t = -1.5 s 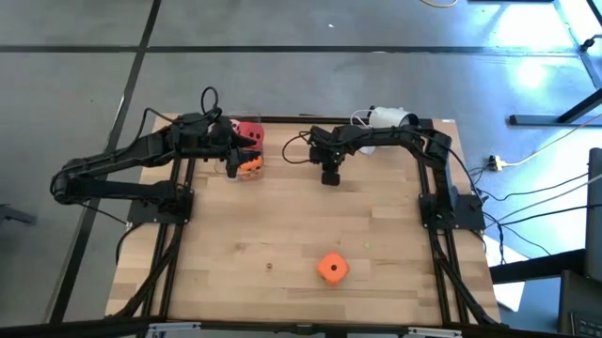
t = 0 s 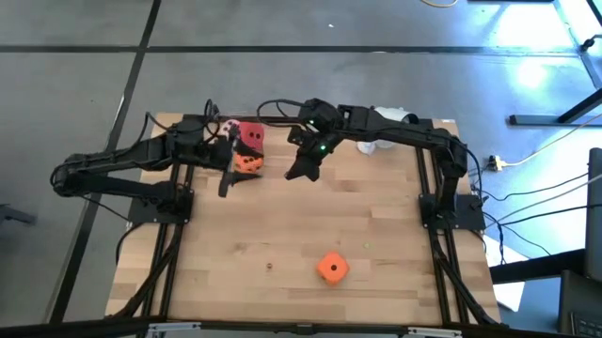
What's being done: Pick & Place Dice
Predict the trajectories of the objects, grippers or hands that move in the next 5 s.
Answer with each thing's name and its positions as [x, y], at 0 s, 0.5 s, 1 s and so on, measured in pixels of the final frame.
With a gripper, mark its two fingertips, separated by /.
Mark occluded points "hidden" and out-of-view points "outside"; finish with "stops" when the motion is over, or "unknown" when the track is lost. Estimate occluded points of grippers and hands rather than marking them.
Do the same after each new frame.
tiny pink die: [286, 176] [282, 181] [279, 186] [277, 190] [277, 194] [275, 194] [275, 195] [276, 200] [276, 202] [276, 202] [270, 191]
robot's left gripper: [264, 157]/[261, 175] [273, 168]/[269, 189] [274, 178]/[269, 199] [279, 186]/[273, 207] [280, 188]/[273, 209] [280, 186]/[275, 204] [279, 191]/[275, 203] [283, 194]/[280, 204] [281, 201]/[280, 203] stops
robot's right gripper: [287, 178]/[288, 177] [279, 191]/[279, 191] [278, 190]/[278, 189] [278, 193]/[278, 193] [277, 197]/[278, 196] [276, 198]/[276, 197] [276, 198]/[276, 197] [276, 203]/[276, 202] [276, 204]/[276, 203] [274, 201]/[274, 199] [271, 199]/[274, 193]

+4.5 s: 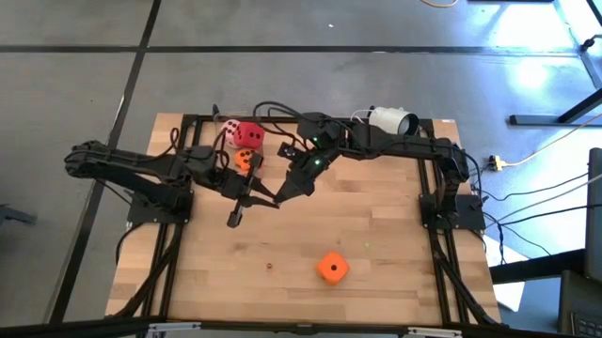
tiny pink die: [276, 202] [270, 191] [250, 160] hidden hidden hidden hidden hidden hidden hidden hidden
robot's left gripper: [280, 202]/[280, 203] [280, 199]/[279, 199] [252, 158]/[252, 158] [242, 147]/[242, 148] [229, 146]/[229, 147] [228, 150]/[228, 151] [228, 153]/[228, 153] [227, 153]/[228, 155] [225, 156]/[228, 161] [221, 156]/[228, 163] [240, 143]/[244, 151]
robot's right gripper: [274, 201]/[274, 199] [271, 199]/[274, 193] [277, 189]/[282, 184] [311, 177]/[320, 163] [317, 190]/[326, 175] [319, 190]/[328, 174] [316, 186]/[326, 171] [311, 186]/[321, 171] [308, 187]/[316, 170] stops

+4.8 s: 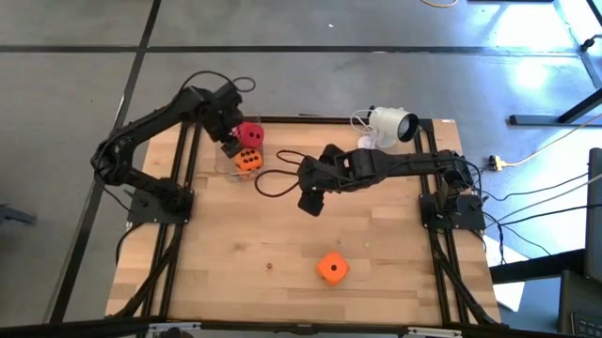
robot's left gripper: [229, 141]/[235, 149] [240, 161]/[241, 170] [256, 209]/[254, 222] [266, 233]/[266, 246] [259, 254]/[257, 268] [267, 266]/[260, 280] [272, 263]/[264, 276] [271, 267]/[265, 277] [271, 266]/[266, 272] [270, 267]/[270, 267] [277, 257]/[277, 258]
robot's right gripper: [304, 187]/[313, 171] [320, 187]/[328, 170] [334, 189]/[340, 171] [360, 176]/[366, 161] [383, 186]/[390, 177] [371, 208]/[381, 199] [368, 213]/[377, 205] [367, 214]/[376, 205] [364, 215]/[372, 207] stops

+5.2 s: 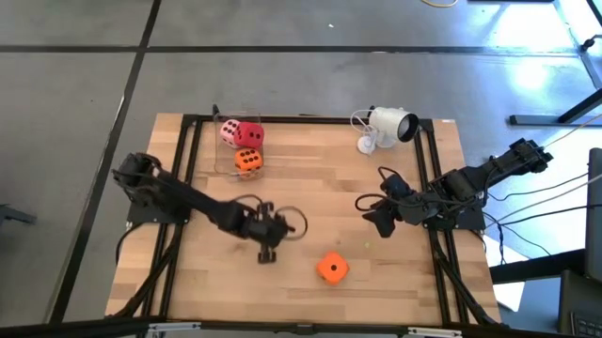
robot's left gripper: [281, 240]/[281, 240] [269, 181]/[269, 181] [234, 151]/[234, 151] [227, 148]/[228, 148] [224, 150]/[224, 150] [224, 154]/[224, 154] [224, 154]/[225, 155] [229, 154]/[236, 157] [244, 160]/[251, 164] [274, 169]/[275, 175] [272, 213]/[272, 213]
robot's right gripper: [363, 217]/[371, 207] [364, 217]/[371, 207] [362, 211]/[370, 200] [362, 208]/[370, 198] [361, 203]/[369, 194] [361, 202]/[369, 192] [361, 203]/[369, 193] [361, 206]/[369, 196] [361, 206]/[369, 197] [370, 226]/[375, 217] [364, 266]/[365, 266]

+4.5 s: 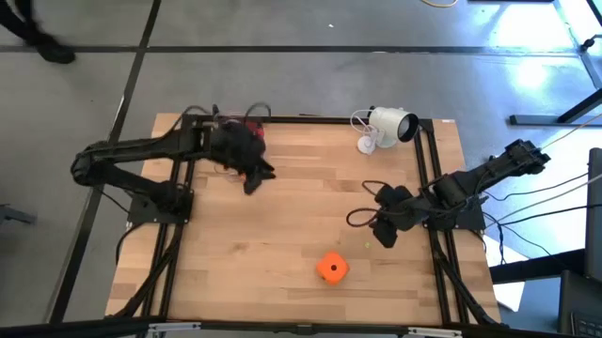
large orange die: [332, 268] [332, 268] [332, 268] [326, 267] [319, 266] [298, 254] [294, 252] [292, 251] [292, 251] [292, 251] [297, 248]
robot's left gripper: [274, 169]/[275, 175] [272, 213]/[272, 213] [270, 226]/[270, 226] [271, 229]/[271, 229] [271, 228]/[271, 228] [271, 228]/[271, 228] [264, 238]/[264, 240] [281, 250]/[274, 264] [287, 259]/[276, 275] [290, 252]/[280, 267] [298, 248]/[289, 261]
robot's right gripper: [370, 226]/[375, 217] [364, 266]/[365, 266] [358, 282]/[358, 282] [348, 270]/[348, 270] [334, 273]/[334, 273] [309, 266]/[309, 266] [314, 257]/[314, 257] [315, 234]/[321, 228] [315, 227]/[323, 217] [315, 228]/[324, 219] [319, 236]/[328, 227]

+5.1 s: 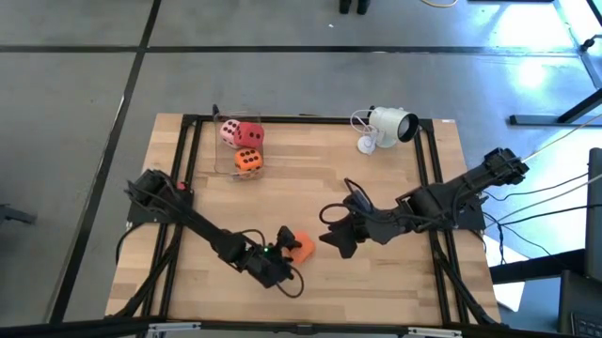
large orange die: [298, 247] [302, 247] [300, 244] [292, 228] [277, 192] [240, 157] [225, 153] [226, 156] stops
robot's left gripper: [297, 247]/[289, 260] [296, 248]/[292, 256] [296, 251]/[293, 256] [296, 239]/[295, 244] [280, 193]/[281, 196] [244, 156]/[244, 157] [229, 149]/[229, 149] [233, 151]/[233, 151] [237, 155]/[237, 155] stops
robot's right gripper: [320, 238]/[329, 229] [321, 240]/[329, 232] [321, 240]/[329, 232] [324, 232]/[333, 224] [335, 217]/[341, 208] [341, 212]/[346, 201] [345, 209]/[349, 198] stops

